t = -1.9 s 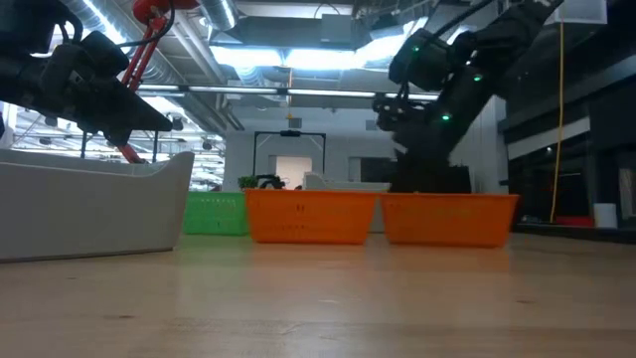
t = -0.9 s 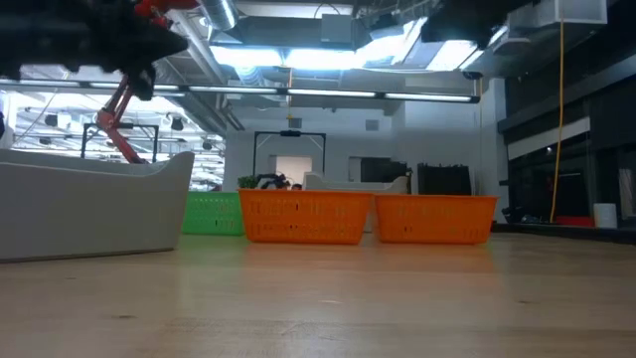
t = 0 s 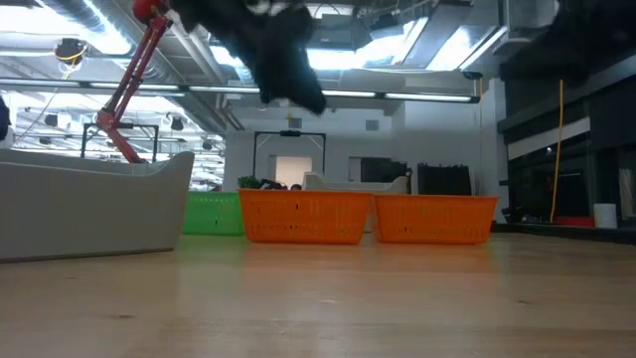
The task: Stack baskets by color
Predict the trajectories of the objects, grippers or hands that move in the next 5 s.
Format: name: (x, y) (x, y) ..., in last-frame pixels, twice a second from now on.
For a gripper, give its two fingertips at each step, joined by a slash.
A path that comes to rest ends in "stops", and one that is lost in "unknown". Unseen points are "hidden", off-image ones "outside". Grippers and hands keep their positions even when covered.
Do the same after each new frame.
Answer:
orange plastic basket: (306, 216) (306, 216) (307, 216) (309, 201) (295, 125) (262, 113) (257, 130) (254, 162) (258, 184) (262, 188) (262, 188)
robot's left gripper: (322, 113)/(325, 108) (314, 191)/(316, 191) (310, 209)/(311, 210) (312, 212)/(312, 212) (288, 115)/(288, 115) (258, 109)/(258, 109) (251, 118)/(251, 118) (258, 167)/(258, 167) (268, 178)/(268, 178) (267, 172)/(266, 173) (278, 164)/(278, 166)
robot's right gripper: (500, 72)/(500, 78) (503, 91)/(501, 98) (505, 88)/(502, 95) (505, 89)/(503, 97) (507, 91)/(504, 98) (507, 93)/(504, 100) (507, 93)/(504, 99) (512, 95)/(508, 101) (514, 96)/(509, 102) (520, 96)/(514, 103) (529, 97)/(521, 105)

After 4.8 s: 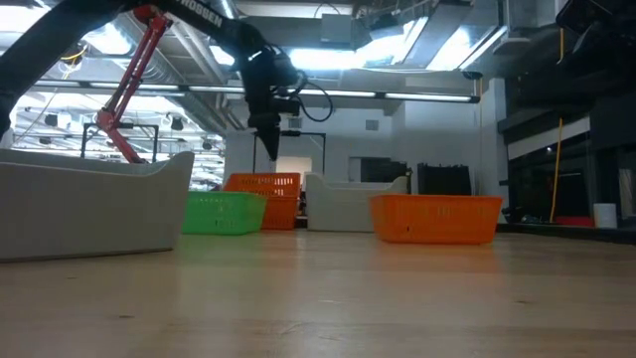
orange plastic basket: (262, 188) (262, 189) (260, 197) (260, 211) stops
robot's left gripper: (275, 159)/(275, 159) (278, 174)/(278, 177) (278, 182)/(278, 185) (297, 137)/(298, 140) (302, 152)/(302, 152) (283, 196)/(283, 196) (266, 203)/(266, 203) (268, 186)/(268, 186) (376, 122)/(378, 118) (427, 178)/(435, 174) (420, 191)/(428, 189)
robot's right gripper: (520, 96)/(514, 103) (535, 99)/(525, 106) (535, 99)/(525, 105) (534, 98)/(525, 105) (498, 89)/(498, 93) (498, 91)/(498, 94) (499, 93)/(498, 96) (502, 94)/(500, 98) (496, 54)/(500, 58) outside outside

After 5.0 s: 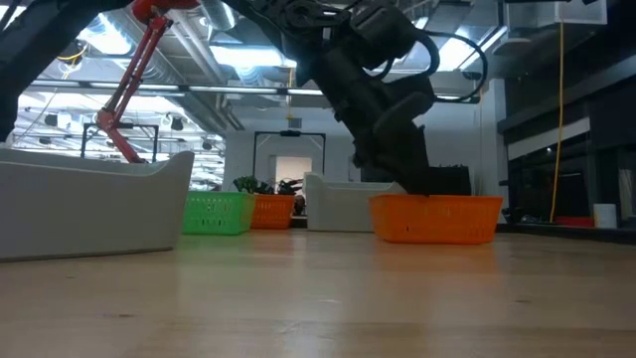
orange plastic basket: (435, 219) (394, 184) (318, 136) (261, 140) (260, 167) (263, 176) (266, 184) (256, 207) stops
green plastic basket: (213, 213) (213, 213) (213, 213) (213, 213) (213, 213) (213, 213) (213, 213) (213, 213) (213, 213) (297, 213) (352, 216)
robot's left gripper: (420, 191)/(428, 189) (411, 227)/(412, 227) (278, 109)/(278, 109) (250, 158)/(250, 158) (250, 165)/(250, 165) (258, 177)/(258, 177) (258, 177)/(256, 177) (254, 160)/(254, 160) (159, 153)/(160, 153) (255, 191)/(259, 190) (259, 154)/(261, 153)
robot's right gripper: outside outside (499, 5)/(503, 8) (499, 7)/(502, 9) stops

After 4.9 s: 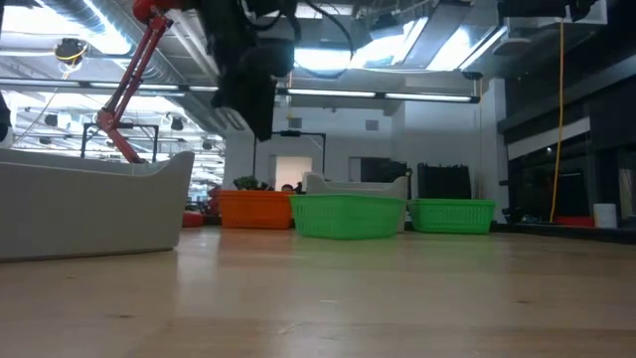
green plastic basket: (348, 216) (371, 217) (407, 218) (407, 218) (407, 218) (407, 218) (407, 218) (407, 218) (416, 218) (430, 218) (444, 218)
gray plastic bin: (81, 206) (81, 206) (81, 206) (81, 206) (81, 206) (173, 206) (252, 207) (258, 207) (299, 208) (319, 209) (331, 209)
robot's left gripper: (265, 140)/(267, 139) (307, 216)/(309, 218) (276, 181)/(276, 182) (176, 90)/(176, 90) (53, 143)/(53, 143) (227, 206)/(227, 206) (319, 162)/(319, 162) (284, 187)/(284, 187) (326, 234)/(326, 234) (415, 203)/(415, 203) (331, 223)/(331, 223)

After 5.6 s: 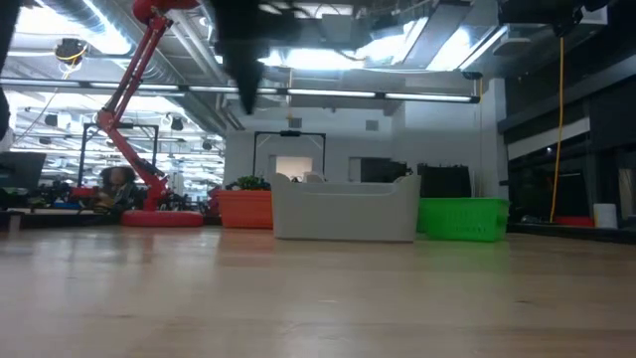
green plastic basket: (461, 219) (461, 219) (461, 219) (461, 219) (461, 219) (461, 219) (461, 219) (460, 220) (478, 209) (501, 196) (505, 172)
robot's left gripper: (250, 112)/(250, 112) (189, 147)/(189, 147) (173, 99)/(173, 99) (159, 96)/(159, 96) stops
robot's right gripper: (501, 12)/(499, 19) (498, 12)/(496, 19) (495, 13)/(493, 20) (464, 61)/(464, 65) (458, 73)/(459, 76) (475, 111)/(469, 115) (513, 181)/(494, 171) (511, 219)/(495, 206) (514, 225)/(505, 218) (500, 221)/(499, 220) (462, 157)/(462, 157)

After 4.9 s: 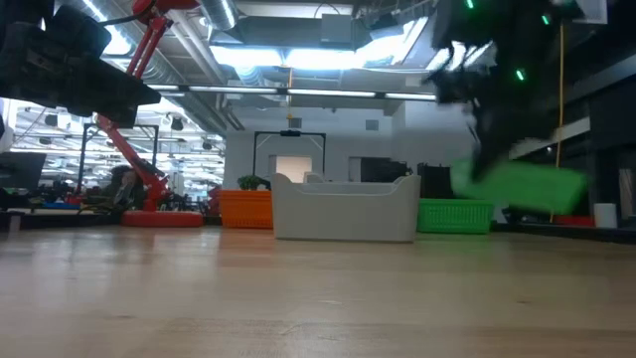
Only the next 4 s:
green plastic basket: (519, 186) (452, 114) (453, 163) (455, 178) (456, 194) (458, 205) (459, 209) stops
robot's right gripper: (478, 184)/(478, 183) (418, 106)/(418, 106) (421, 156)/(421, 156) (420, 183)/(420, 183) (422, 185)/(422, 184) (439, 186)/(438, 185) (445, 185)/(444, 185) (474, 155)/(473, 161) (390, 45)/(379, 58)

